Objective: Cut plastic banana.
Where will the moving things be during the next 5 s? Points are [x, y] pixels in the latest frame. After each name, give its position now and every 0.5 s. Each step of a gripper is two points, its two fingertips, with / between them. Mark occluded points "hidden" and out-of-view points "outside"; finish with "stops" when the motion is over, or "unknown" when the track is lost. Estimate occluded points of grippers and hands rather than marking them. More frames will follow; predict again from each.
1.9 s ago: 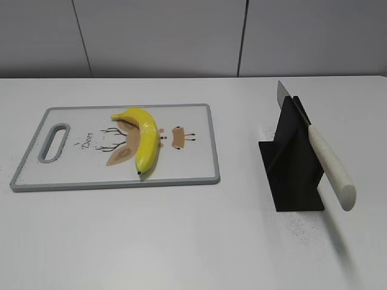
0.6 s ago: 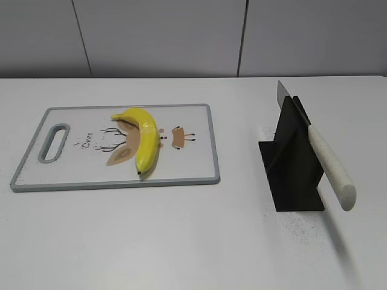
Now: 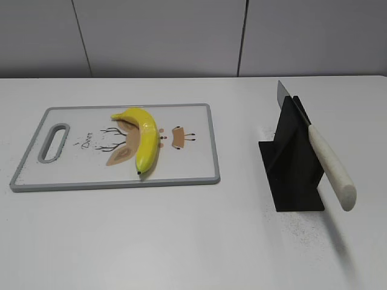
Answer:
knife with white handle: [316, 141] [316, 141] [316, 141] [316, 141] [316, 141] [316, 141] [316, 141] [320, 134] [331, 111] [329, 59] [289, 27]
robot's right gripper: outside outside outside [350, 130]/[386, 125] [324, 167]/[358, 162] [313, 186]/[347, 182] [322, 188]/[335, 187] [323, 183]/[336, 182] [338, 155]/[351, 155] [345, 104]/[359, 102] [332, 65]/[340, 57]

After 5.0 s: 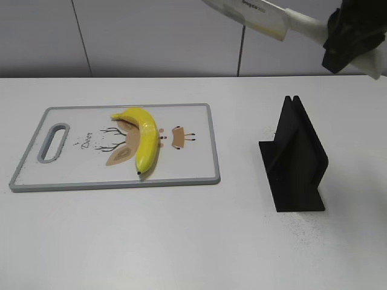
knife with white handle: [289, 27] [233, 37] [177, 47] [170, 72] [170, 71] [172, 84] [174, 104] [172, 109] [166, 80] [161, 51] [160, 42]
robot's left gripper: outside outside outside/[34, 20] [95, 51]/[92, 77] [105, 77]/[104, 84] [107, 85]/[107, 86] [120, 123]/[120, 123] [124, 139]/[124, 140] [114, 119]/[114, 119] [97, 60]/[97, 61] [100, 48]/[102, 67]
robot's right gripper: [332, 65]/[340, 57] [295, 63]/[296, 55] [245, 68]/[244, 61] [231, 90]/[230, 84] [227, 87]/[226, 80] [227, 92]/[227, 86] [225, 120]/[224, 115] [225, 133]/[224, 128] [218, 104]/[218, 98] [218, 58]/[219, 51] [218, 57]/[219, 49]

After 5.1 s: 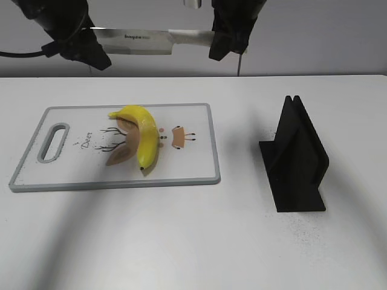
knife with white handle: [160, 41] [164, 46] [218, 0] [262, 0] [314, 35] [332, 84] [346, 109] [350, 127] [336, 129] [326, 139] [318, 144]
robot's left gripper: [99, 40]/[105, 69] outside outside outside outside outside stops
robot's right gripper: [218, 56]/[218, 49] [218, 64]/[219, 57] [239, 23]/[247, 19] [274, 25]/[284, 23] [328, 74]/[341, 73] [348, 129]/[361, 128] [361, 158]/[375, 158] [363, 177]/[376, 178] [341, 174]/[354, 175] [328, 181]/[341, 181] [316, 183]/[347, 183]

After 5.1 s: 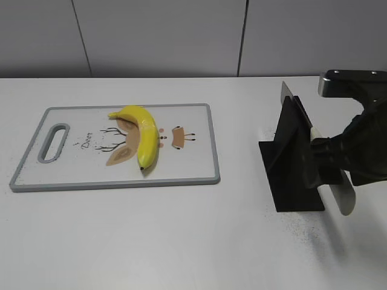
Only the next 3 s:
robot's right gripper: [310, 180]/[352, 180] [349, 142]/outside outside outside stops

